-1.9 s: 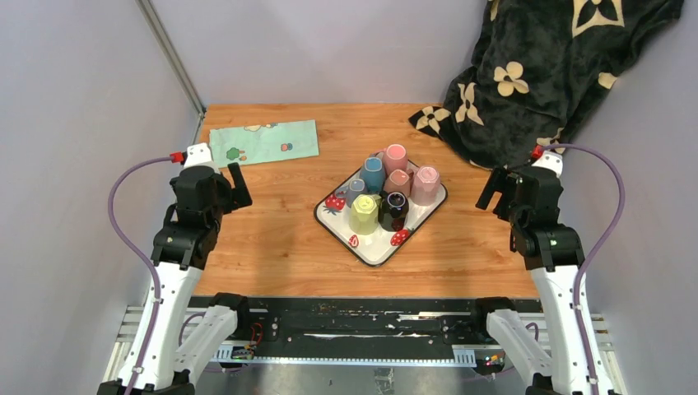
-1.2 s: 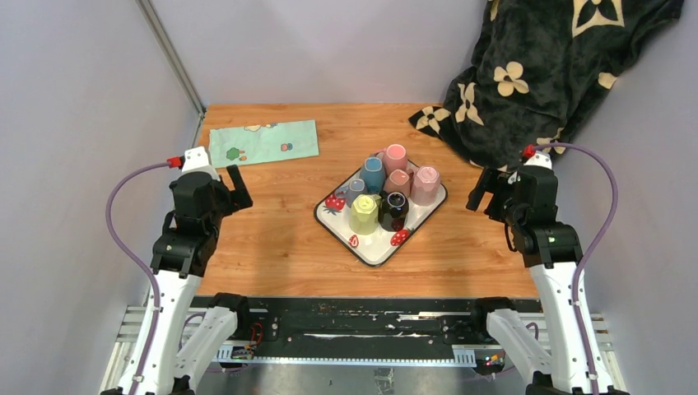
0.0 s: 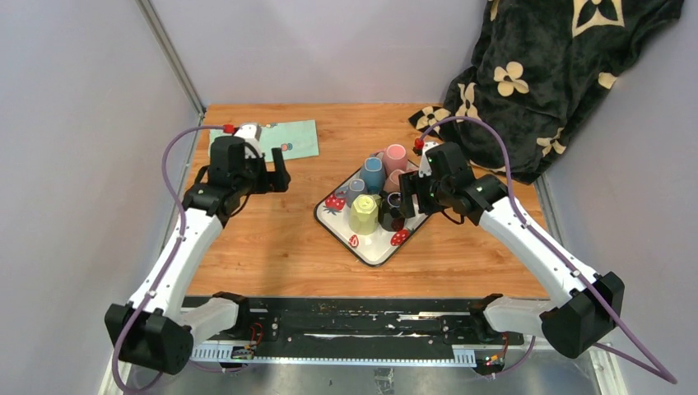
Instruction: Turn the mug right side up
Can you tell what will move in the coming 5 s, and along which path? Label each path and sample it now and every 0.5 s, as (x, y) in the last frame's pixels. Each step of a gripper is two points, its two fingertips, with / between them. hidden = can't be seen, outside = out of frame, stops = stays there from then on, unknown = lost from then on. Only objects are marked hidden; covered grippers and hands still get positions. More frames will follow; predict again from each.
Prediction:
robot's left gripper: (258, 178)/(289, 177) (289, 166)/(318, 178) (320, 156)/(330, 189) (333, 171)/(332, 199) (339, 173)/(340, 194) (344, 184)/(344, 200) (344, 186)/(344, 197) (344, 186)/(344, 197) (345, 188)/(345, 196) (345, 192)/(345, 196) (340, 192)/(340, 196)
robot's right gripper: (401, 209)/(425, 203) (410, 215)/(436, 207) (419, 222)/(446, 214) (426, 222)/(454, 216) (426, 224)/(453, 219) (426, 225)/(453, 220) stops

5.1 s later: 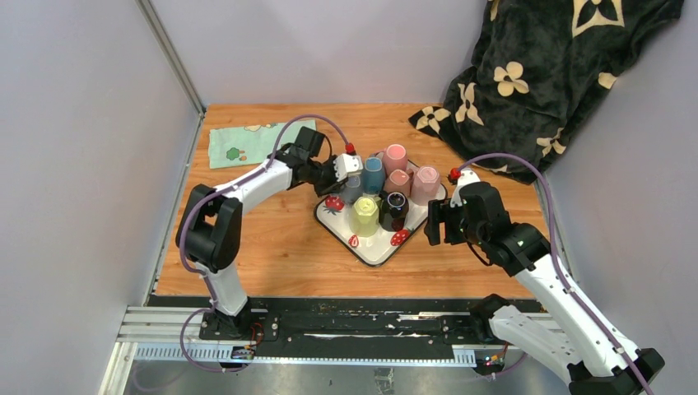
grey-blue patterned mug: (351, 188) (351, 165) (333, 148) (333, 151) (334, 155) (331, 152) (328, 147) (324, 145) stops
robot's left gripper: (340, 188)/(341, 191) (338, 167)/(340, 171) (320, 155)/(324, 158) (328, 163)/(331, 166) (329, 170)/(330, 172) (325, 165)/(326, 167) (323, 163)/(323, 165) stops
robot's right gripper: (426, 229)/(452, 224) (425, 227)/(451, 222) (422, 213)/(449, 211) (395, 203)/(419, 199) (371, 195)/(386, 189) (358, 196)/(369, 188) (355, 185)/(364, 176) (346, 178)/(353, 167) (334, 170)/(339, 162) (328, 166)/(333, 159) (326, 164)/(329, 159)

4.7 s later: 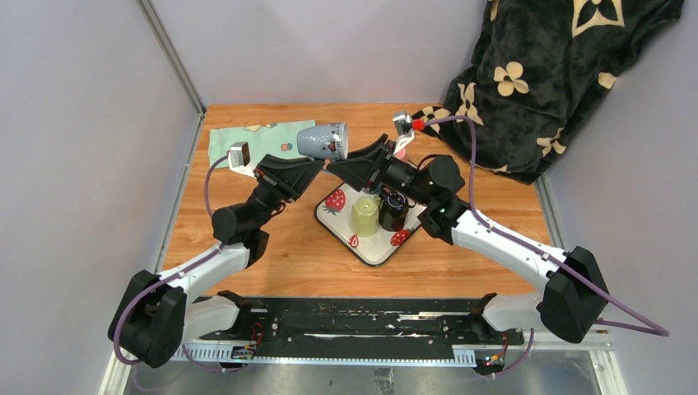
grey-blue patterned mug: (323, 142) (321, 140) (321, 139) (323, 138) (338, 131) (380, 128) (437, 139) (478, 157) (482, 172) stops
robot's left gripper: (324, 159)/(323, 160) (324, 158)/(323, 160) (323, 157)/(323, 159) (327, 157)/(324, 166) (332, 157)/(330, 168) (322, 155)/(325, 161) (295, 155)/(317, 153) (263, 169)/(294, 169) (259, 188)/(291, 190) stops
robot's right gripper: (327, 164)/(330, 158) (326, 162)/(328, 158) (325, 160)/(326, 158) (326, 158)/(327, 157) (339, 154)/(340, 152) (376, 146)/(379, 145) (440, 159)/(445, 159) (477, 174)/(482, 175) (481, 184)/(485, 185) stops

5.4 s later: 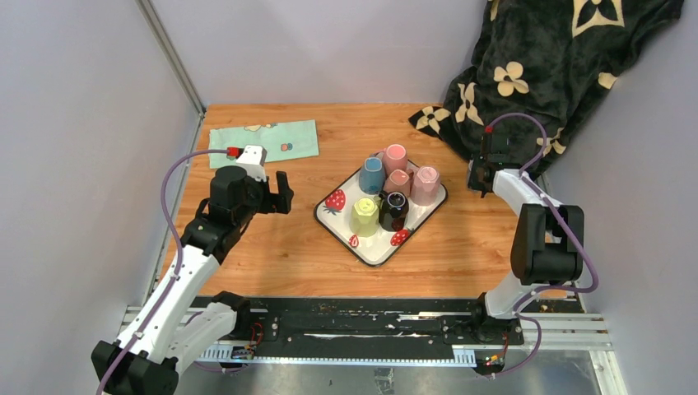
robot's left gripper: (260, 188)/(292, 191) (261, 188)/(292, 192) (261, 189)/(293, 192) (265, 188)/(296, 192) (281, 187)/(312, 194) (294, 181)/(323, 188) (309, 173)/(338, 181) (338, 166)/(365, 178) (352, 172)/(375, 187) (359, 181)/(379, 196) (364, 185)/(381, 198)
robot's right gripper: (475, 185)/(479, 186) (474, 186)/(479, 187) (474, 184)/(486, 187) (481, 177)/(494, 181) (466, 184)/(478, 187) (452, 194)/(464, 196) (453, 191)/(465, 193) (455, 191)/(467, 193) (455, 198)/(466, 200) stops

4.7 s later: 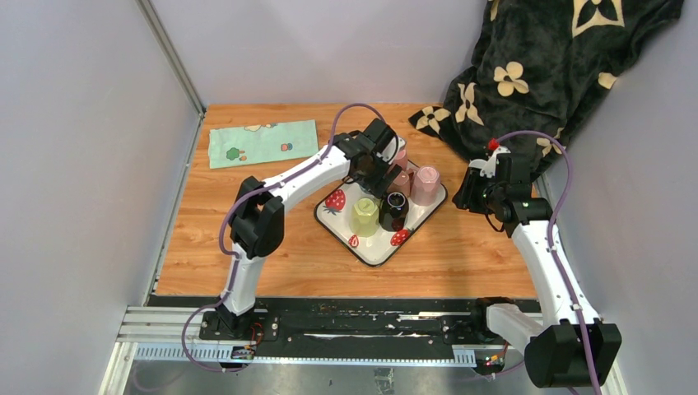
yellow-green mug: (364, 216) (364, 216) (364, 216) (362, 216) (358, 215) (352, 214) (348, 214) (347, 213) (346, 213) (346, 213) (356, 199)
robot's left gripper: (362, 182)/(381, 196) (364, 189)/(380, 202) (368, 194)/(380, 204) (371, 198)/(377, 203) (372, 200)/(375, 203) (365, 203)/(367, 206) (361, 199)/(367, 209) (360, 200)/(366, 209) (361, 204)/(364, 209) (361, 204)/(364, 208) (360, 188)/(362, 192)

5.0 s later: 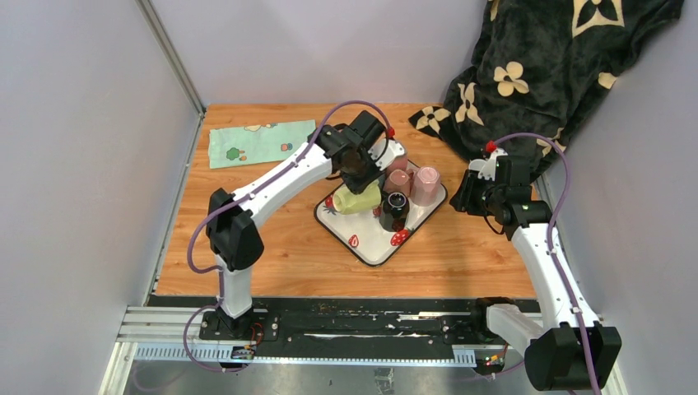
yellow-green mug: (357, 197) (348, 202) (347, 192) (348, 189) (339, 180) (340, 172) (347, 195) (343, 193) (345, 193) (352, 199) (355, 203)
robot's left gripper: (359, 187)/(362, 192) (345, 194)/(349, 198) (338, 191)/(341, 195) (339, 190)/(342, 194) (335, 184)/(338, 188) (336, 175)/(340, 179) (342, 179)/(343, 181) (345, 182)/(345, 182) (345, 180)/(345, 180) (350, 183)/(350, 183) (352, 185)/(352, 186)
robot's right gripper: (451, 201)/(461, 203) (447, 200)/(457, 202) (436, 189)/(444, 194) (416, 184)/(423, 192) (380, 187)/(386, 196) (370, 172)/(376, 183) (367, 167)/(372, 177) (366, 169)/(371, 179) (366, 174)/(371, 181) (363, 177)/(370, 177) (355, 191)/(363, 183)

